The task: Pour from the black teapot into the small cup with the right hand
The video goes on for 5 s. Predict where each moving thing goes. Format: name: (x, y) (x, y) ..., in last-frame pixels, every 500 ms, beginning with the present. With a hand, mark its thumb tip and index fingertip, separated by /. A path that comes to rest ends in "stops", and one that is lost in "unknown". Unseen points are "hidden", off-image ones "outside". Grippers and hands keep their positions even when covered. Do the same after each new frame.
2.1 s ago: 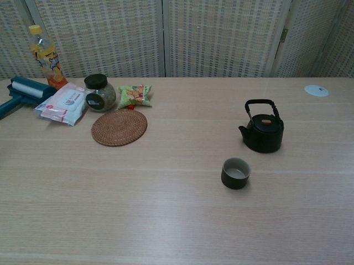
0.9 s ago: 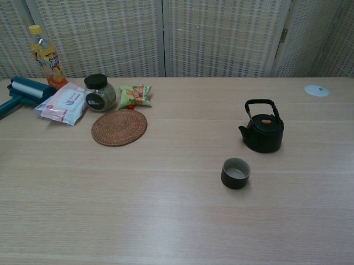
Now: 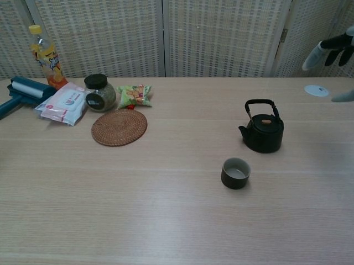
black teapot: (263, 130) (263, 130) (263, 130) (263, 130) (263, 130) (264, 131) (266, 133) stops
right robot hand: (332, 100)/(304, 68) (298, 103)/(275, 76) (272, 94)/(253, 81) (262, 89)/(245, 89) (263, 96)/(246, 97) (268, 89)/(248, 90) (278, 96)/(253, 92) (292, 112)/(266, 101) (302, 127)/(274, 111) (298, 135)/(271, 118) (290, 136)/(267, 124)

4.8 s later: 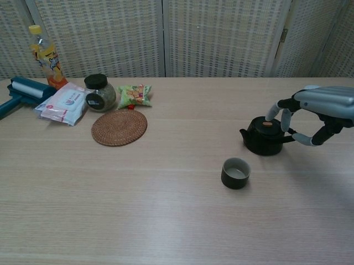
right robot hand: (293, 135)/(267, 119) (284, 138)/(267, 131) (284, 143)/(268, 137) (284, 150)/(271, 147) (283, 154)/(275, 157) (281, 155)/(278, 159) (283, 153)/(281, 157) (285, 153)/(283, 156) (285, 156)/(281, 154) (291, 171)/(275, 153) (277, 167)/(288, 156)

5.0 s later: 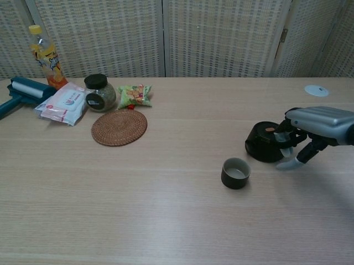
black teapot: (269, 142) (272, 146) (279, 149) (279, 144) (278, 133) (273, 123) (259, 123) (259, 129) (256, 132) (252, 132) (250, 133)
right robot hand: (277, 167)/(288, 156) (273, 162)/(293, 151) (268, 152)/(288, 137) (262, 137)/(284, 121) (257, 114)/(282, 101) (259, 87)/(276, 88) (244, 90)/(260, 93) (235, 103)/(251, 103) (230, 114)/(247, 112) (227, 123)/(244, 119) (224, 131)/(241, 124)

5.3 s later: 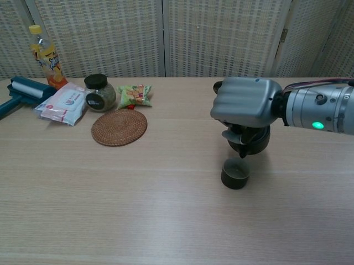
black teapot: (248, 133) (244, 133) (242, 132) (245, 133) (258, 130) (274, 131) (272, 135) (260, 136) (264, 138) stops
right robot hand: (223, 134)/(239, 127) (218, 136)/(235, 129) (216, 135)/(233, 128) (218, 128)/(235, 123) (232, 110)/(249, 109) (252, 104)/(266, 102) (253, 113)/(267, 105) (247, 124)/(265, 107) (244, 127)/(255, 109) (260, 119)/(250, 96) (337, 103)/(322, 71)

